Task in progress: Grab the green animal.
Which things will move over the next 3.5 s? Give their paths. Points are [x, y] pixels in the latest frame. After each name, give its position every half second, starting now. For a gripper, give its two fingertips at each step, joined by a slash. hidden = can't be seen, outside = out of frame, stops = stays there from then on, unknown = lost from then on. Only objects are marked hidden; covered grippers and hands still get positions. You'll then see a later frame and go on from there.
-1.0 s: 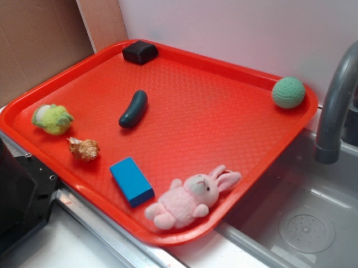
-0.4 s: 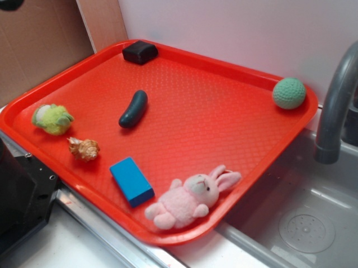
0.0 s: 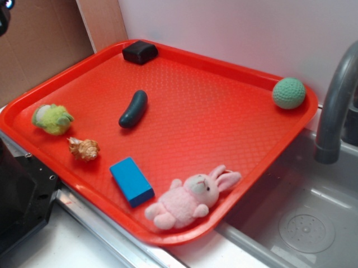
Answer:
green plush animal: [53, 119] [53, 119] [53, 119] [53, 119] [56, 118] [56, 87] [50, 39] [46, 1]
robot's right gripper: outside/[14, 15] outside/[14, 15] [31, 41]/[14, 62] [50, 74]/[26, 100] [69, 102]/[49, 122] [66, 105]/[52, 119] [43, 23]/[43, 32] outside

